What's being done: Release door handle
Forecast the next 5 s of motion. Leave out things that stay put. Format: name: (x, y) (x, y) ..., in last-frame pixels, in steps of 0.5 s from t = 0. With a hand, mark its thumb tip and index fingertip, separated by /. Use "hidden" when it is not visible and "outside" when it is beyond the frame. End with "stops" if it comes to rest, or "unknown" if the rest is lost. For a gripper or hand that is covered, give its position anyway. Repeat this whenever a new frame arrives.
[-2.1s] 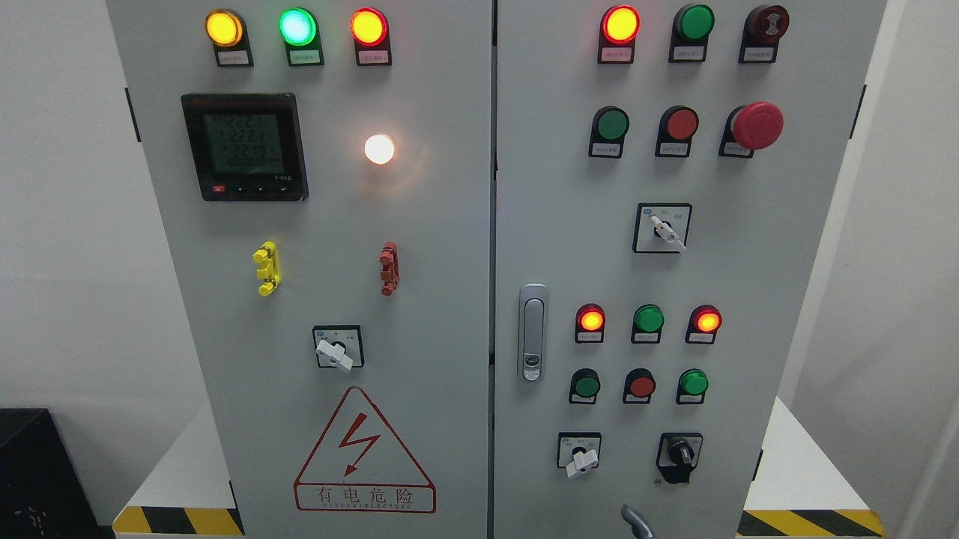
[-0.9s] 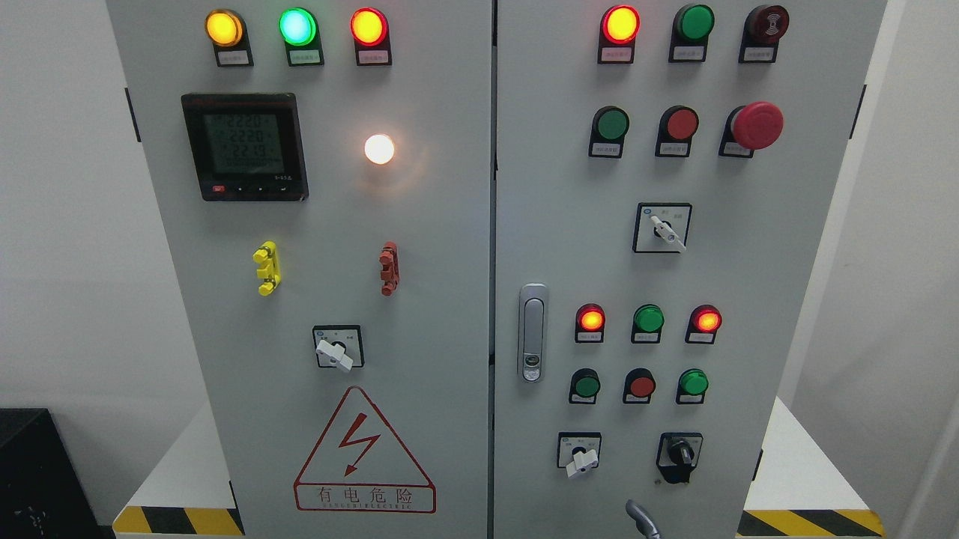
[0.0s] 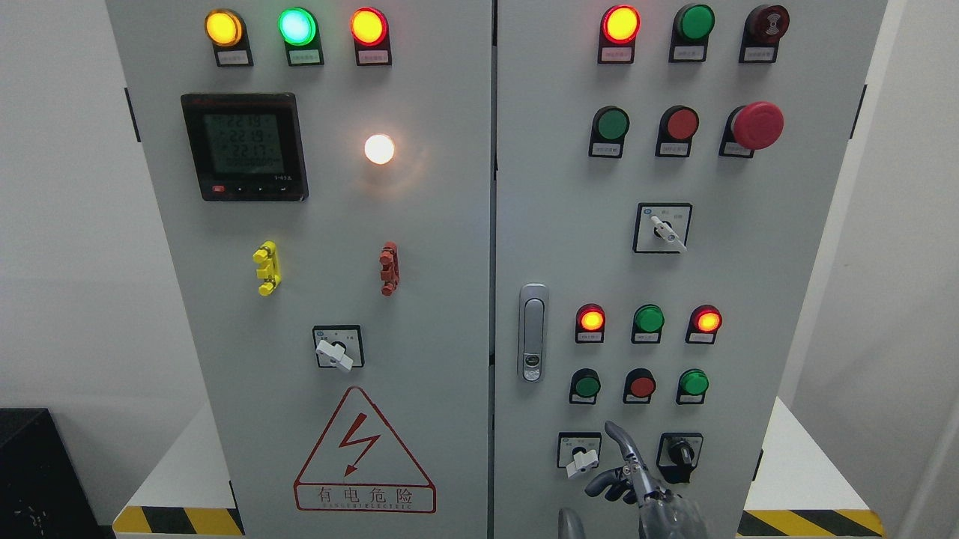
grey five-fingered robot hand: (566, 511)/(608, 425) (545, 497)/(580, 402) (527, 462)/(554, 374) (513, 445)/(538, 362) (504, 442)/(529, 361) (503, 439)/(528, 358) (503, 441)/(528, 358) (505, 444)/(529, 360) stops

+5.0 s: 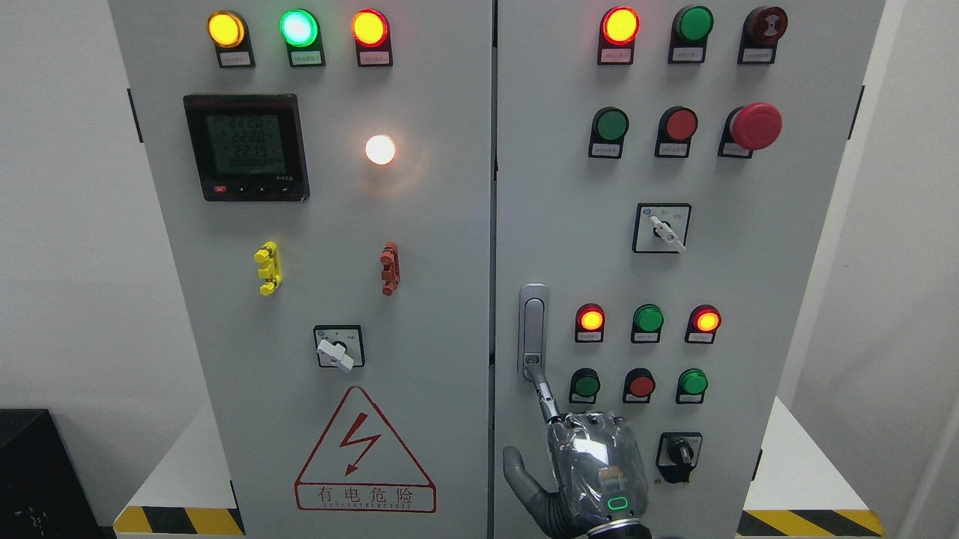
grey five-fingered robot hand: (509, 449)/(532, 365) (509, 454)/(533, 369) (508, 457)/(531, 371) (506, 461)/(529, 377) (506, 454)/(529, 374) (505, 450)/(528, 393) (505, 441)/(534, 400) (509, 423)/(549, 389) (514, 405)/(565, 379) (516, 386)/(574, 371) (515, 369)/(574, 364)

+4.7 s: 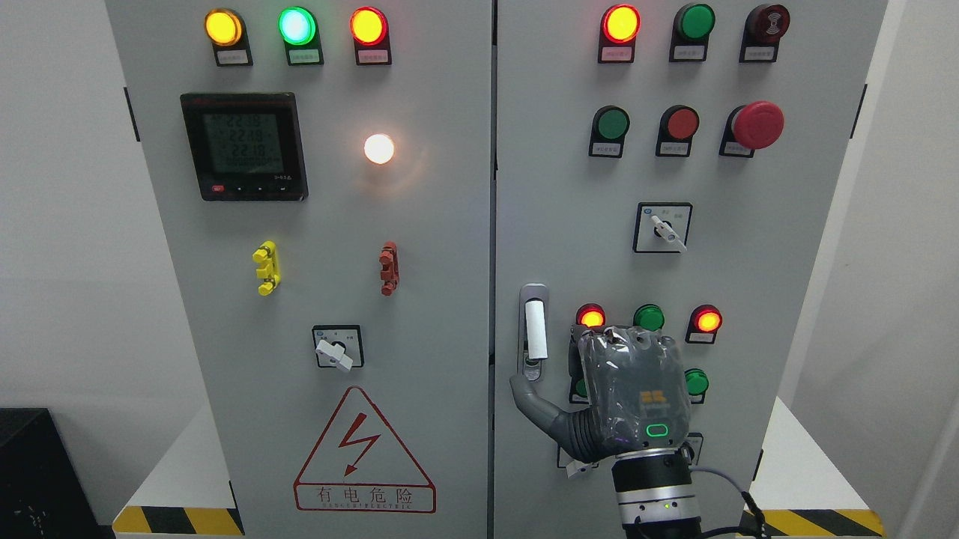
grey five-fingered robot hand: (517, 377)/(575, 368) (514, 364)/(572, 361) (511, 362)/(569, 359) (511, 360)/(567, 358) (517, 356)/(568, 358) (522, 353)/(570, 358) (527, 350)/(573, 358) (536, 349)/(581, 358) (545, 350)/(587, 358) (551, 347)/(593, 356) (558, 342)/(600, 352)

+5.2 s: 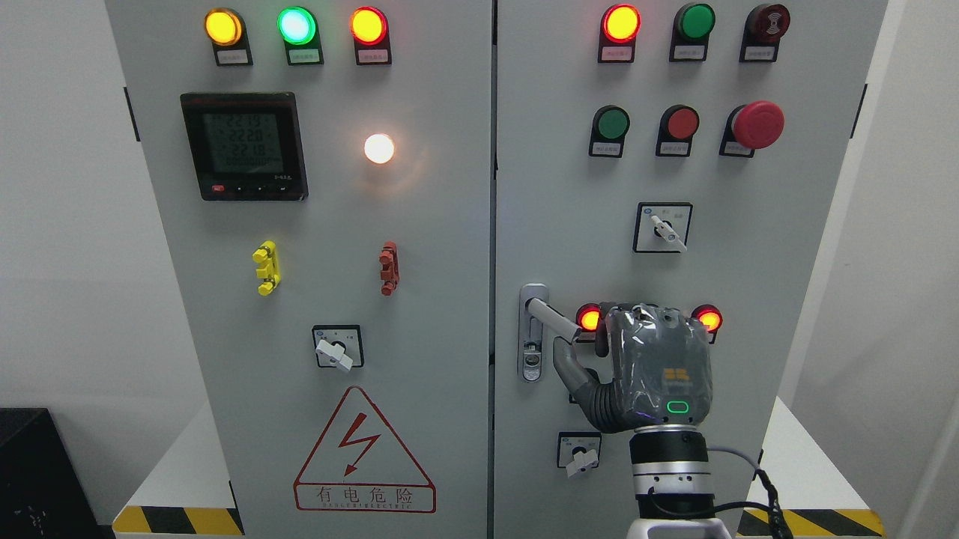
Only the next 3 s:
grey five-fingered robot hand: (560, 340)/(602, 350) (565, 335)/(607, 345) (567, 356)/(605, 357) (567, 395)/(600, 381) (575, 429)/(606, 392) (611, 429)/(653, 352) (638, 401)/(694, 314)

